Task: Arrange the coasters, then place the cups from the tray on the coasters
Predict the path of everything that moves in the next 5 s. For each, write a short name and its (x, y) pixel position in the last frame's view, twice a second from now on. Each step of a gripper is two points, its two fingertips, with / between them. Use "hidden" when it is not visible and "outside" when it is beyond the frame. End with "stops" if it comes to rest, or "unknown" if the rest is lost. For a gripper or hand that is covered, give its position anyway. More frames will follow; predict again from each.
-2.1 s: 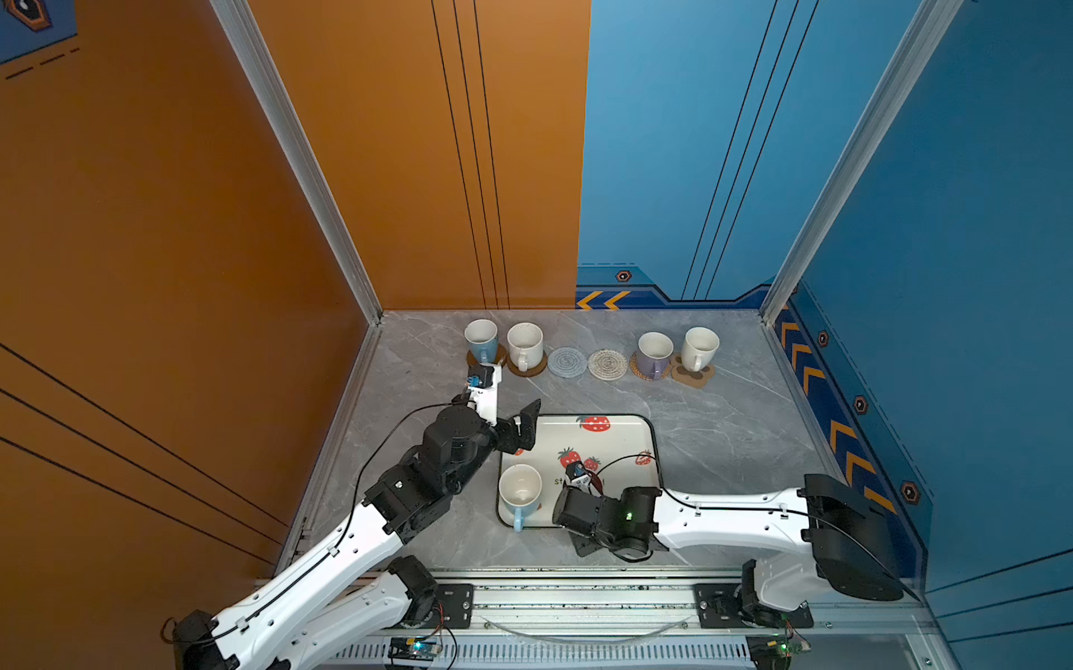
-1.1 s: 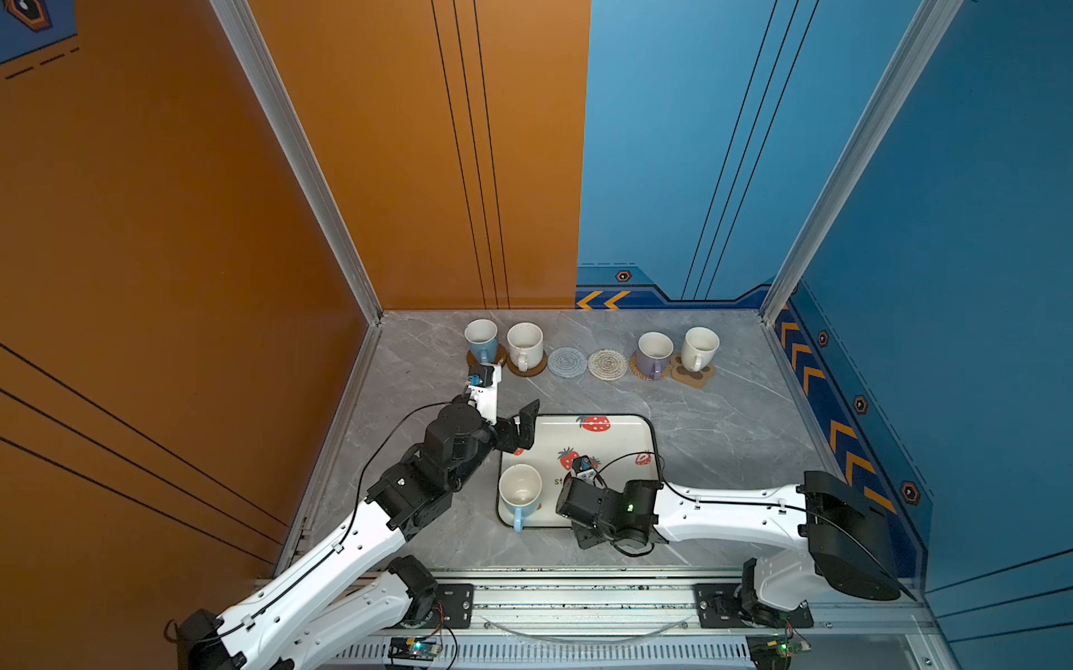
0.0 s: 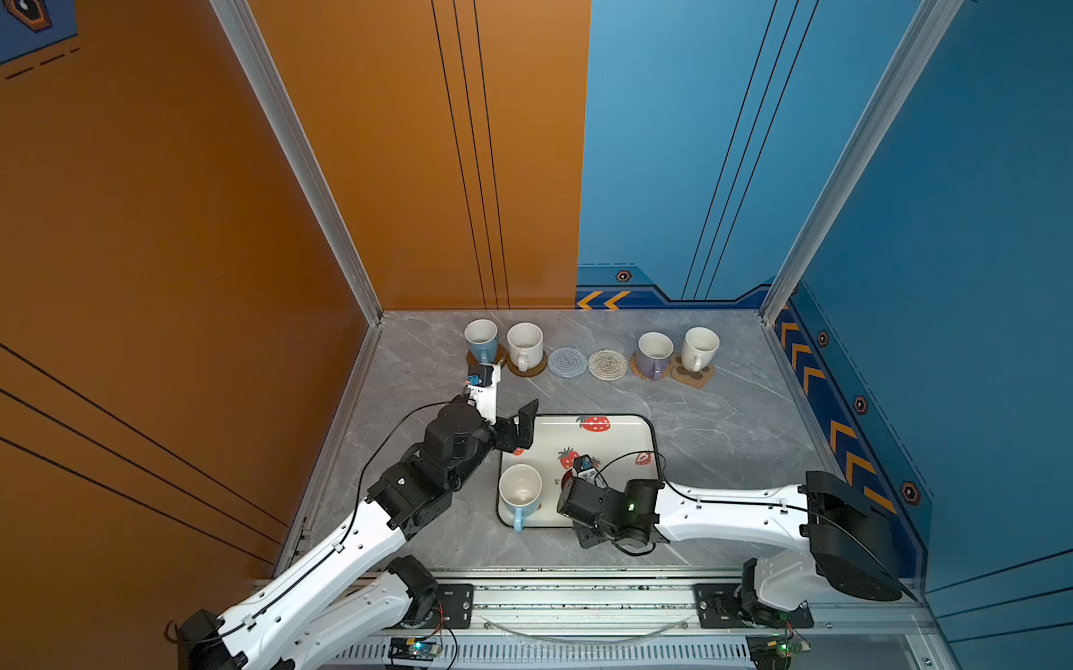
white mug with red interior: (575, 489) (577, 478) (579, 467) (578, 440) (574, 404) (570, 367) (572, 345) (570, 347) stops
robot's right gripper: (585, 522)/(590, 520) (590, 517)/(594, 515) (593, 505)/(597, 503) (596, 474)/(601, 473) (595, 427)/(600, 426) (580, 391)/(584, 390) (577, 366)/(582, 366) stops

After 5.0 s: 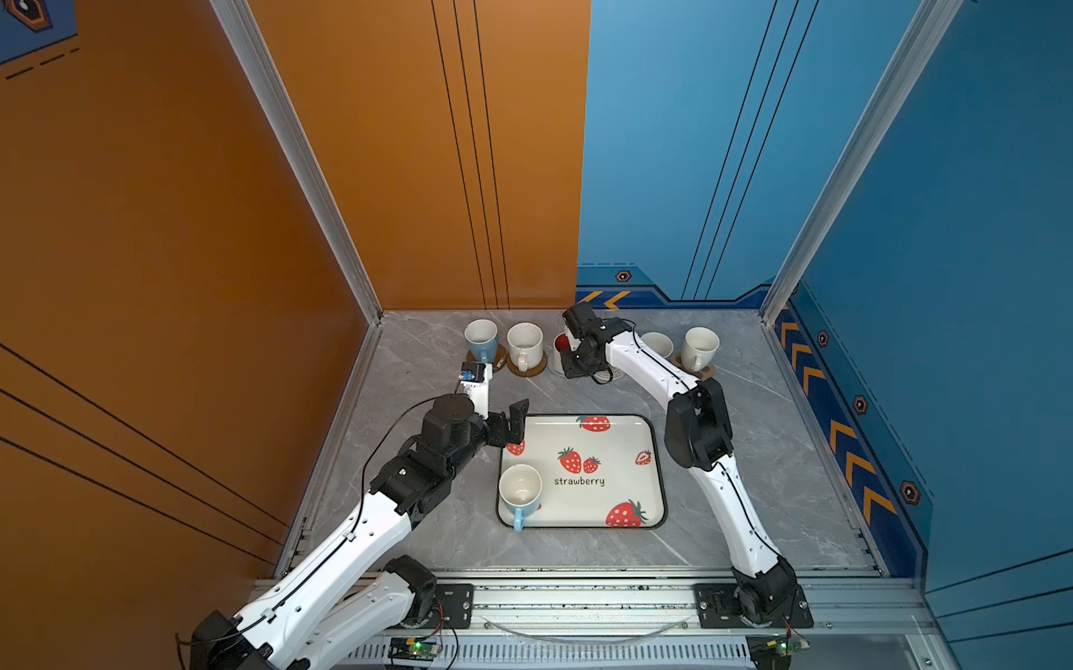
robot's left gripper: (484, 395)/(527, 402) (483, 395)/(526, 402) (484, 395)/(527, 402) (483, 395)/(526, 402) (484, 395)/(527, 402) (481, 396)/(524, 403) (483, 398)/(526, 403) (496, 399)/(539, 406) (498, 408)/(542, 417) (501, 418)/(545, 431) (521, 441)/(563, 461)
robot's right gripper: (571, 371)/(575, 370) (571, 370)/(575, 369) (570, 370)/(574, 370) (569, 370)/(574, 370) (562, 371)/(580, 368) (562, 375)/(589, 369) (571, 348)/(605, 342) (580, 353)/(621, 351) (588, 363)/(630, 365) (597, 360)/(638, 364) (619, 357)/(658, 365)

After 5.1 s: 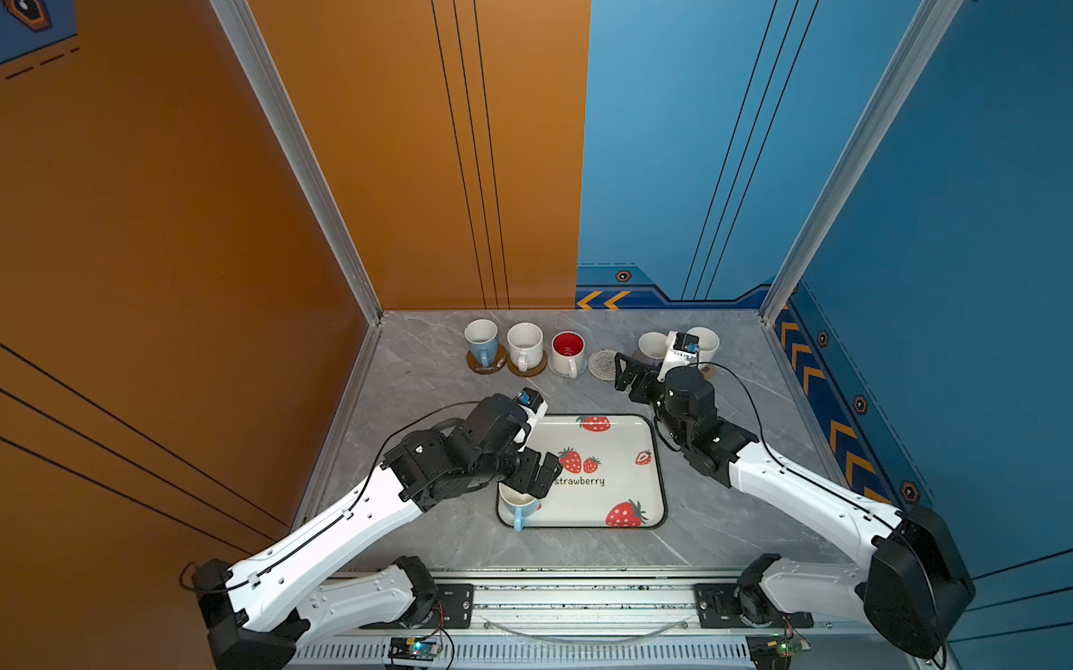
robot's left gripper: (519, 449)/(561, 471) (500, 480)/(543, 497) (491, 507)/(535, 520) (487, 513)/(526, 521) (495, 515)/(529, 521) (504, 514)/(532, 520) (510, 515)/(532, 520) (513, 518)/(529, 521) stops

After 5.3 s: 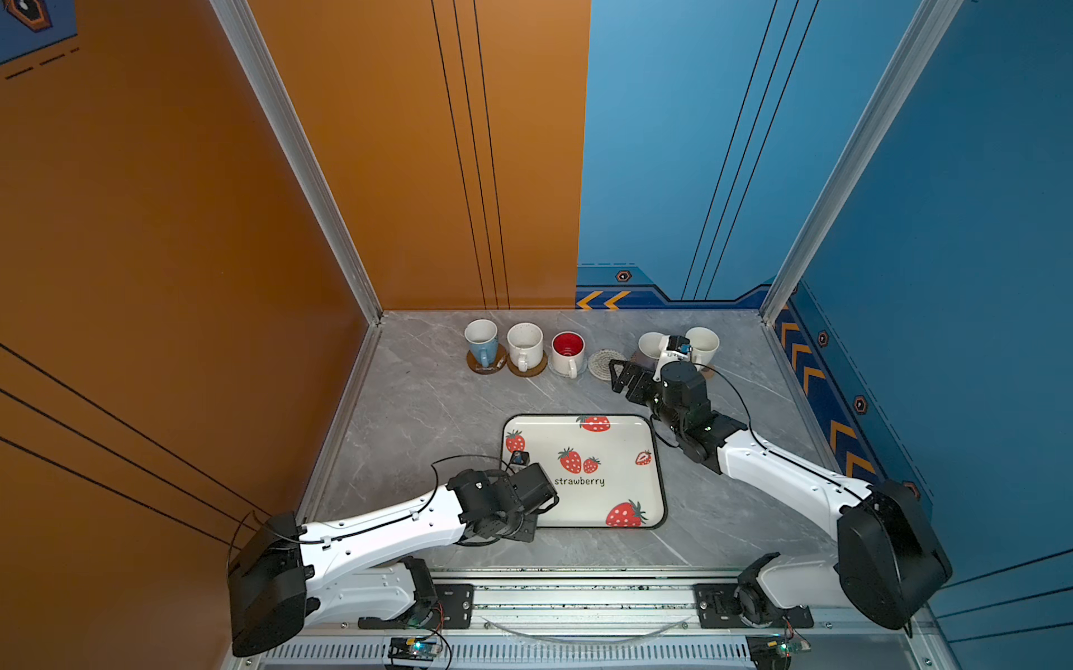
light blue mug with white interior: hidden hidden hidden hidden hidden hidden (600, 390) (604, 374) (607, 363) hidden hidden
robot's left gripper: (516, 520)/(522, 521) (519, 515)/(525, 517) (527, 506)/(534, 508) (538, 484)/(545, 486) (548, 466)/(555, 468) (560, 452)/(566, 454) (576, 431)/(581, 433) (583, 411)/(589, 413) (592, 387)/(598, 388) (596, 382)/(601, 384) (598, 378)/(604, 379)
robot's right gripper: (613, 363)/(647, 374) (614, 363)/(647, 374) (621, 360)/(654, 372) (631, 360)/(664, 373) (636, 361)/(669, 375) (641, 363)/(674, 378) (649, 366)/(681, 382) (656, 367)/(687, 383) (660, 367)/(691, 384) stops

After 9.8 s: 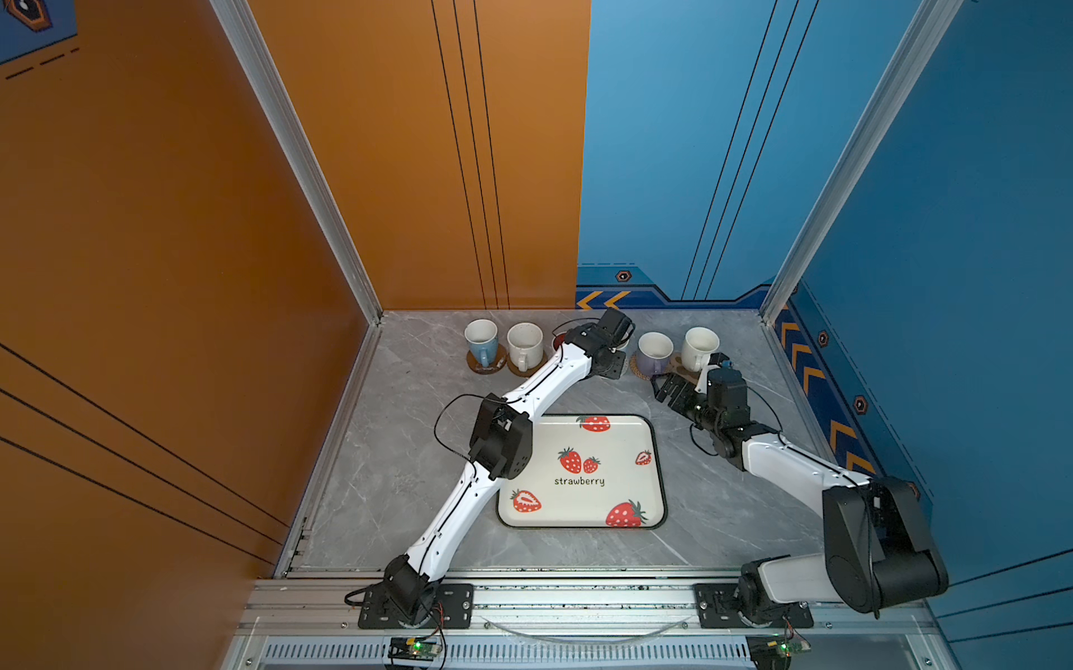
robot's left gripper: (598, 363)/(613, 367) (593, 361)/(619, 368) (601, 354)/(632, 365) (605, 344)/(643, 360) (589, 347)/(630, 368) (528, 351)/(574, 368) (422, 403)/(469, 401) (396, 421)/(441, 412) (406, 415)/(449, 410) (413, 408)/(454, 404) (414, 408)/(454, 404)
robot's right gripper: (655, 379)/(683, 396) (654, 379)/(683, 396) (656, 376)/(685, 393) (656, 377)/(687, 393) (656, 377)/(690, 391) (650, 376)/(688, 387) (697, 387)/(744, 395) (714, 409)/(758, 418) (703, 402)/(743, 409) stops

